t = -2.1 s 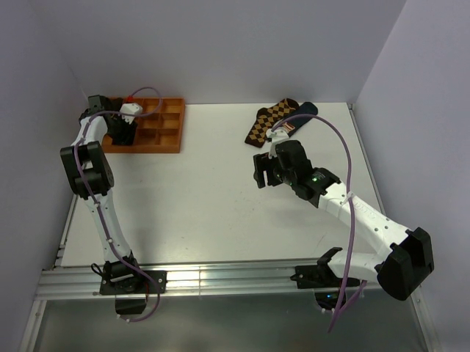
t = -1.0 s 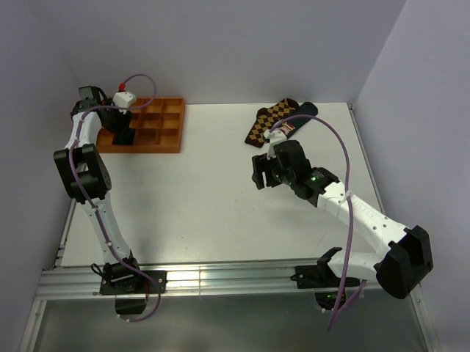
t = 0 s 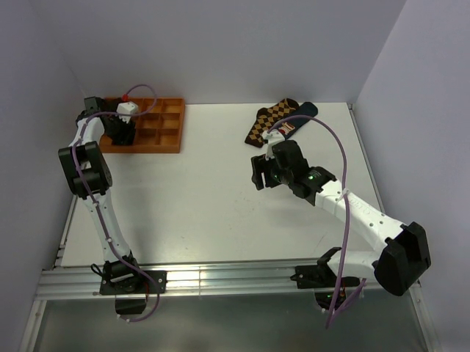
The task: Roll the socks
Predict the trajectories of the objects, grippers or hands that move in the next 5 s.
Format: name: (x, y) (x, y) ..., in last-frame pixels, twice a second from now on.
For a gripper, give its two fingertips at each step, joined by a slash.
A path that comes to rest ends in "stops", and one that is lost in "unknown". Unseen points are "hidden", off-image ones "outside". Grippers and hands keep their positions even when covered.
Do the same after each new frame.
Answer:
robot's left gripper: (126, 135)/(134, 141) (124, 132)/(134, 138) (117, 112)/(124, 115) (118, 122)/(124, 123) (121, 128)/(125, 128) (121, 129)/(126, 130) (122, 130)/(127, 131) (122, 132)/(129, 134) (117, 126)/(131, 129) (74, 94)/(104, 90) (97, 141)/(124, 128)
robot's right gripper: (253, 179)/(270, 172) (253, 179)/(270, 173) (254, 178)/(271, 172) (254, 178)/(270, 172) (254, 178)/(270, 172) (254, 178)/(270, 172) (254, 178)/(270, 172) (254, 178)/(270, 172) (258, 176)/(275, 171) (268, 156)/(295, 154) (288, 126)/(303, 131)

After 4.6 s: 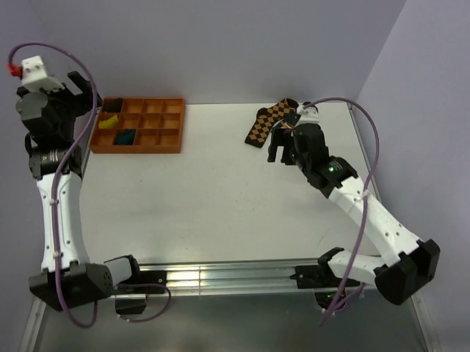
navy sock with Santa motif: (296, 121) (296, 121) (296, 121) (294, 125) (286, 142) (258, 168) (239, 183) (241, 181) (246, 186) (248, 189) (248, 189)
robot's left gripper: (62, 94)/(92, 84) (104, 150)/(130, 138) (113, 166)/(139, 155) (113, 169)/(139, 158) (114, 170)/(139, 160) (117, 174)/(142, 165) (124, 178)/(148, 170) (137, 177)/(159, 170) stops
robot's right gripper: (271, 149)/(298, 150) (290, 121)/(302, 124) (282, 124)/(290, 127) (275, 133)/(284, 138) (274, 155)/(282, 160) (236, 190)/(248, 194) (221, 173)/(235, 172) (239, 165)/(251, 164) (255, 175)/(267, 177) (239, 172)/(254, 169) (223, 205)/(231, 198)

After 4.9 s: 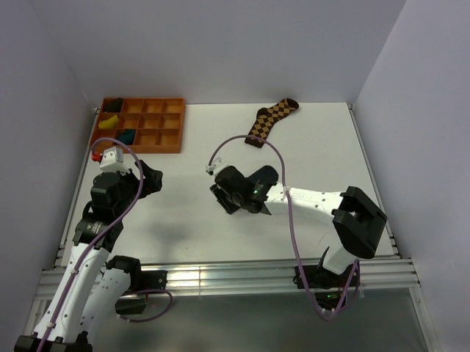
navy sock with Santa motif: (248, 189) (248, 189) (248, 189) (248, 189) (248, 189) (248, 190) (248, 190) (247, 192) (243, 197) (236, 203) (236, 203)
robot's left gripper: (137, 180)/(160, 172) (138, 180)/(160, 173) (138, 180)/(160, 173) (138, 180)/(161, 173) (139, 181)/(161, 173) (148, 181)/(169, 174) (170, 188)/(188, 181) (189, 202)/(205, 195) (180, 198)/(194, 188) (191, 214)/(201, 207) (204, 210)/(205, 209)
robot's right gripper: (224, 203)/(232, 196) (226, 211)/(234, 203) (224, 213)/(231, 205) (223, 212)/(230, 205) (227, 209)/(228, 208) (226, 208)/(227, 208) (228, 207)/(229, 207) (229, 207)/(230, 208) (217, 215)/(217, 215) (215, 218)/(215, 219) (215, 218)/(215, 219)

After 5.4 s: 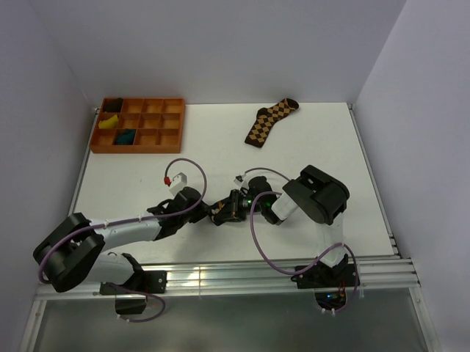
navy sock with Santa motif: (236, 203) (237, 203) (240, 201) (243, 200) (245, 199) stops
robot's left gripper: (209, 208)/(210, 207) (213, 208)/(214, 207) (217, 207)/(217, 207) (217, 207)/(218, 206) (219, 206)/(219, 206) (219, 206)/(219, 206) (209, 203)/(216, 197) (208, 213)/(215, 207) (212, 211)/(216, 208) (214, 210)/(219, 206) (219, 208)/(223, 204)
robot's right gripper: (215, 218)/(215, 219) (215, 218)/(215, 218) (218, 213)/(224, 214) (217, 217)/(223, 214) (216, 221)/(223, 216) (222, 218)/(222, 218) (229, 214)/(229, 214) stops

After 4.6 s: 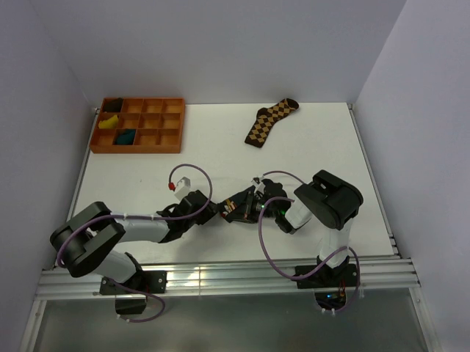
navy sock with Santa motif: (247, 199) (247, 201) (248, 201) (248, 200) (245, 200) (243, 200) (242, 200) (242, 200) (242, 201) (238, 200) (235, 194)
robot's left gripper: (215, 210)/(220, 206) (220, 207)/(223, 205) (223, 205)/(223, 205) (219, 204)/(219, 203) (214, 205)/(214, 205) (212, 204)/(212, 204) (212, 204)/(212, 204) (213, 204)/(213, 204) (213, 204)/(213, 204) (209, 205)/(210, 205) (201, 212)/(212, 206)
robot's right gripper: (227, 217)/(227, 217) (227, 217)/(227, 217) (229, 213)/(233, 214) (231, 204)/(238, 202) (233, 203)/(241, 202) (233, 200)/(240, 200) (228, 211)/(234, 210) (218, 212)/(224, 211) (215, 215)/(220, 214) (220, 215)/(220, 215) (225, 209)/(225, 209)

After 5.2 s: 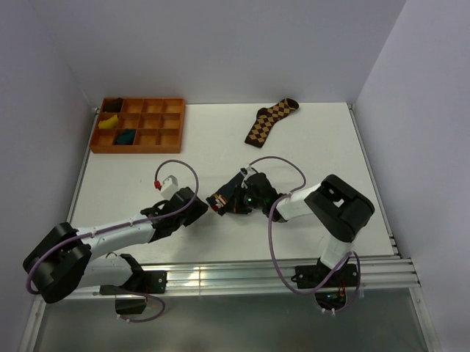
robot's left gripper: (197, 212)/(207, 205) (200, 207)/(205, 201) (203, 205)/(209, 200) (208, 201)/(213, 197) (211, 198)/(211, 198) (210, 200)/(210, 200) (208, 202)/(208, 201) (209, 202)/(209, 202) (209, 203)/(210, 203) (201, 206)/(210, 201) (198, 199)/(207, 191)
robot's right gripper: (224, 209)/(224, 209) (223, 209)/(223, 209) (223, 209)/(223, 209) (223, 209)/(223, 209) (225, 207)/(225, 207) (225, 206)/(233, 202) (219, 217)/(227, 209) (213, 220)/(220, 211) (215, 215)/(217, 211) (218, 213)/(218, 213) (223, 210)/(223, 210)

